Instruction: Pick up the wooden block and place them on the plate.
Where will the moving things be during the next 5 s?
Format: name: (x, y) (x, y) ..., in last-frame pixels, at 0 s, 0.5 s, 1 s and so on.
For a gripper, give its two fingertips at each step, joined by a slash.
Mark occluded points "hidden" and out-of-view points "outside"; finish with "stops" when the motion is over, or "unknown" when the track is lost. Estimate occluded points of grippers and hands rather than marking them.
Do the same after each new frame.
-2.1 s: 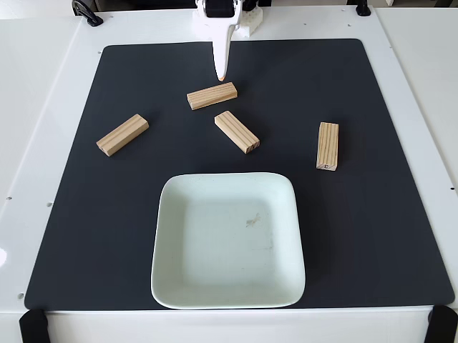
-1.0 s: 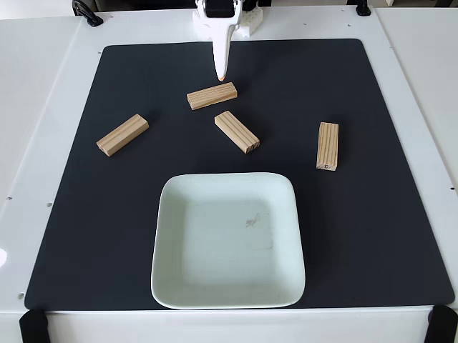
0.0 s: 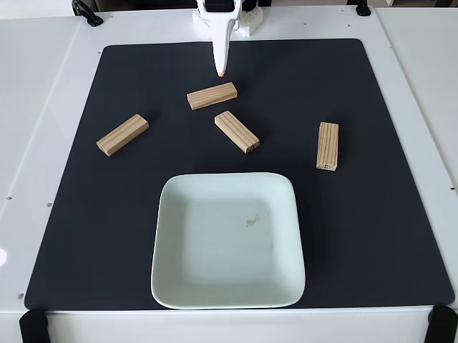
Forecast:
gripper: (220, 76)/(220, 76) (228, 40)/(228, 40) (242, 33)/(242, 33) (239, 59)/(239, 59) (239, 86)/(239, 86) (239, 89)/(204, 106) (242, 111)/(208, 131) (250, 122)/(218, 143) (246, 124)/(214, 145) (238, 126)/(205, 146) (235, 128)/(202, 148)

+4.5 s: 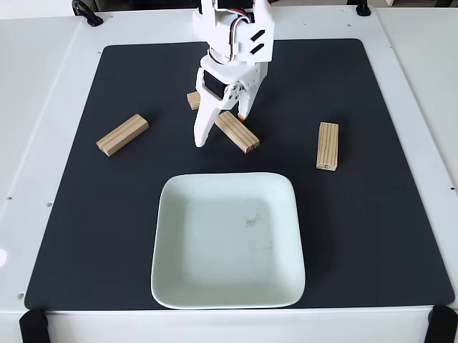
wooden block: (237, 132) (236, 134) (235, 137) (234, 128) (231, 102) (235, 186) (236, 243) (235, 254) (234, 255) (228, 260) (230, 261)
gripper: (238, 126)/(205, 146) (235, 128)/(202, 148) (234, 130)/(226, 134) (246, 110)/(238, 115) (226, 82)/(225, 82) (219, 183)/(218, 184) (222, 233)/(221, 237) (220, 245)/(219, 249) (220, 246)/(219, 250) (214, 250)/(212, 255) (214, 252)/(212, 261)

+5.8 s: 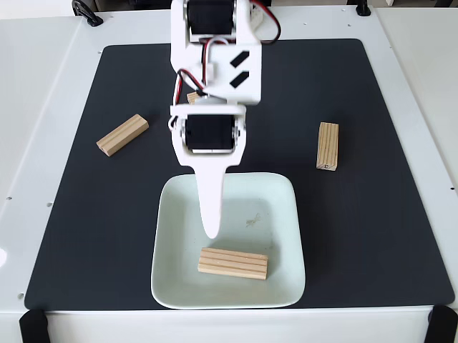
gripper: (213, 230)/(212, 232) (224, 89)/(224, 89) (172, 95)/(172, 96) (123, 109)/(122, 109) (124, 110)/(124, 111) (134, 108)/(134, 108) (122, 103)/(122, 103) (123, 110)/(123, 110) (108, 104)/(108, 104) (106, 121)/(106, 121) (125, 129)/(99, 116)

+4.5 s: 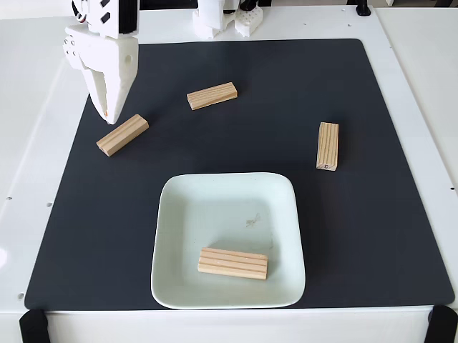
wooden block: (122, 135) (122, 135) (122, 135) (122, 135) (122, 135) (116, 136) (131, 98) (156, 71) (164, 113) (188, 189) (215, 227)
gripper: (106, 121)/(106, 121) (125, 129)/(99, 116) (130, 132)/(103, 118) (132, 139)/(106, 126) (134, 142)/(109, 129) (127, 145)/(120, 141) (125, 118)/(113, 115) (157, 78)/(151, 76) (156, 96)/(152, 97) (165, 188)/(162, 190) (222, 218)/(222, 223)

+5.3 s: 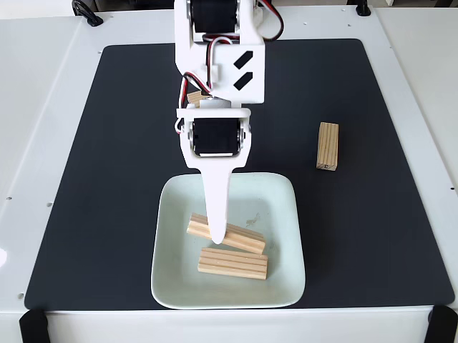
wooden block: (226, 234) (214, 239) (212, 255) (210, 270) (209, 277) stops
gripper: (217, 222)/(217, 227) (207, 228)/(205, 232) (202, 229)/(200, 233) (196, 234)/(191, 245) (203, 227)/(199, 238) (227, 152)/(237, 160) (231, 108)/(232, 108) (259, 50)/(259, 50) (304, 109)/(305, 109) (326, 121)/(340, 121) (301, 127)/(348, 132)

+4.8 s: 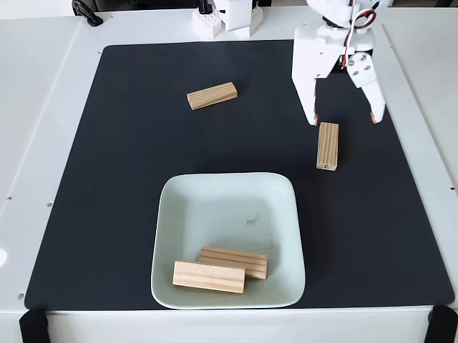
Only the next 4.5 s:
wooden block: (328, 146) (328, 146) (328, 146) (328, 146) (328, 146) (327, 146) (326, 146) (325, 146) (343, 127) (357, 30)
gripper: (317, 124)/(366, 125) (292, 126)/(363, 135) (304, 132)/(370, 137) (303, 151)/(368, 155) (311, 149)/(376, 152) (320, 146)/(384, 148) (320, 147)/(372, 148) (317, 147)/(328, 147) (326, 138)/(337, 138) (368, 31)/(384, 23)

